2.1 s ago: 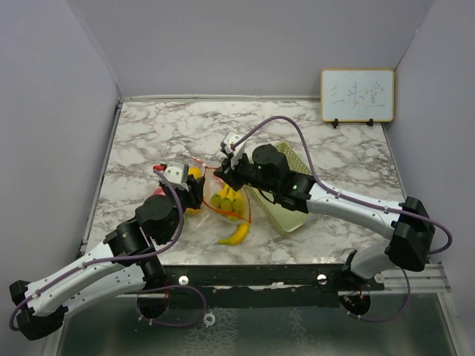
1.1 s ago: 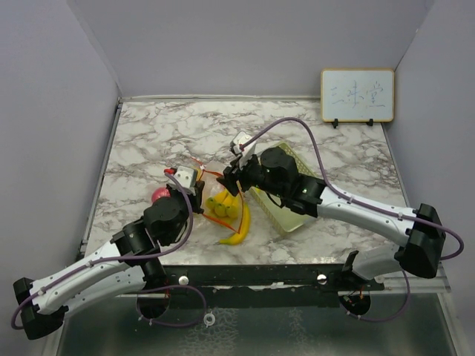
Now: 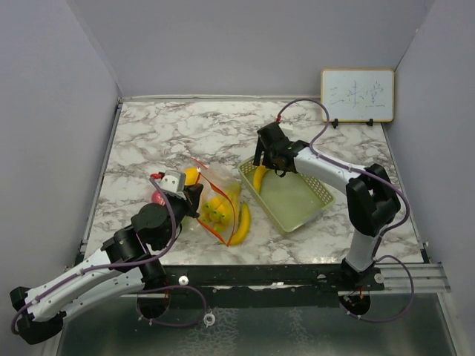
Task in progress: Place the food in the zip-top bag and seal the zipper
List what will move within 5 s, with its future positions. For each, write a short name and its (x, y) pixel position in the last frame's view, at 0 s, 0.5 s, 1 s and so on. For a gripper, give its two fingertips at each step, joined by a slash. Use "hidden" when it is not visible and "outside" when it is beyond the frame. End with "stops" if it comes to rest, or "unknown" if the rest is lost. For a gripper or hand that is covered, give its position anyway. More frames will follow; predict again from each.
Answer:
clear zip-top bag with red zipper: (219, 205) (218, 206) (220, 206) (221, 207) (223, 207) (223, 208) (223, 208) (216, 205) (207, 199) stops
bunch of small yellow bananas: (217, 211) (215, 213) (217, 213) (219, 214) (222, 214) (222, 215) (220, 216) (214, 213) (207, 206) stops
single yellow banana: (260, 174) (266, 183) (276, 186) (223, 186) (223, 181) (215, 182) (221, 184) (219, 186) (205, 182) stops
single yellow banana: (240, 228) (240, 228) (240, 228) (240, 228) (240, 228) (240, 228) (240, 228) (240, 228) (240, 228) (244, 223) (252, 211)
robot's left gripper: (202, 184)/(202, 184) (201, 186)/(201, 186) (204, 187)/(204, 187) (208, 188)/(208, 188) (213, 185)/(213, 185) (216, 185)/(216, 185) (212, 186)/(212, 186) (208, 186)/(208, 186) (186, 178)/(186, 178) (188, 181)/(188, 181) (191, 182)/(191, 182)
robot's right gripper: (260, 161)/(279, 164) (261, 171)/(273, 174) (271, 173)/(277, 173) (217, 195)/(220, 189) (220, 194)/(221, 187) (210, 195)/(212, 188) (208, 192)/(217, 178) (216, 187)/(235, 164) (241, 211)/(259, 203) (241, 223)/(255, 219) (248, 203)/(253, 201)

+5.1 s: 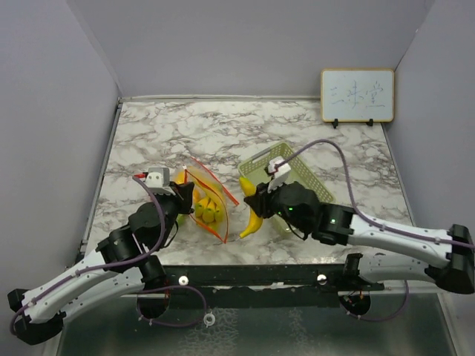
clear zip-top bag with red zipper: (206, 201) (214, 205) (216, 203) (214, 202) (210, 201) (217, 205) (218, 207) (220, 209) (221, 209) (224, 209) (231, 212)
bunch of small yellow bananas: (207, 208) (210, 211) (212, 210) (210, 209) (209, 209) (214, 212) (217, 213) (219, 214) (218, 214) (223, 214) (233, 218)
single yellow banana: (206, 183) (213, 193) (214, 194) (211, 193) (208, 192) (215, 195) (219, 199) (220, 202) (220, 203) (222, 201) (226, 204)
single yellow banana: (253, 208) (216, 204) (217, 193) (212, 186) (206, 189) (213, 200) (217, 203) (219, 206) (218, 206) (220, 205) (222, 206)
robot's left gripper: (192, 182)/(192, 182) (201, 182)/(201, 182) (207, 185)/(207, 185) (206, 186)/(206, 186) (192, 185)/(192, 185) (204, 185)/(204, 185) (206, 190)/(206, 190) (210, 190)/(210, 190) (212, 189)/(212, 189) (211, 189)/(213, 190) (188, 177)/(210, 198)
robot's right gripper: (248, 195)/(252, 193) (209, 190)/(213, 184) (205, 179)/(210, 172) (209, 167)/(215, 162) (205, 177)/(219, 170) (198, 184)/(223, 162) (213, 190)/(230, 176) (188, 175)/(206, 166) (197, 172)/(210, 167) (201, 175)/(202, 174) (220, 174)/(220, 173)

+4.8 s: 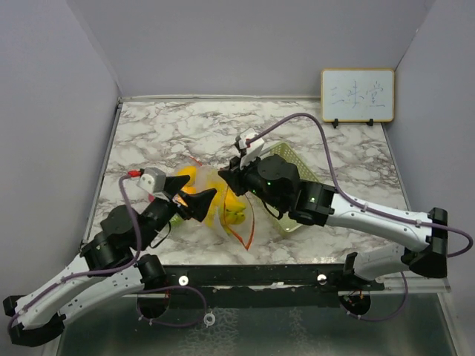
clear zip-top bag with red zipper: (229, 208) (235, 221) (236, 230) (238, 233) (221, 228) (191, 216) (194, 208) (205, 206) (216, 204) (220, 203) (220, 203)
bunch of small yellow bananas: (232, 212) (235, 228) (236, 238) (238, 242) (217, 237) (195, 234) (194, 223) (203, 217) (212, 212) (216, 210) (216, 210)
single yellow banana: (226, 198) (224, 216) (225, 226) (228, 232) (210, 227) (183, 223) (185, 212) (196, 211) (208, 210) (212, 210) (212, 210)
single yellow banana: (225, 202) (216, 214) (217, 224) (222, 231) (206, 223) (173, 218) (177, 210) (197, 210) (218, 209) (226, 209) (226, 209)
robot's left gripper: (192, 177)/(216, 189) (212, 189)/(227, 221) (226, 203)/(233, 227) (233, 215)/(233, 215) (209, 205)/(209, 205) (172, 180)/(172, 180) (173, 174)/(173, 174) (182, 167)/(182, 167) (196, 159)/(226, 165) (195, 161)/(225, 167) (196, 162)/(226, 169)
robot's right gripper: (219, 171)/(220, 170) (217, 192)/(218, 191) (219, 211)/(219, 210) (221, 211)/(221, 210) (220, 212)/(220, 211) (230, 206)/(230, 206) (241, 209)/(241, 208) (240, 213)/(259, 193) (240, 183)/(266, 172) stops

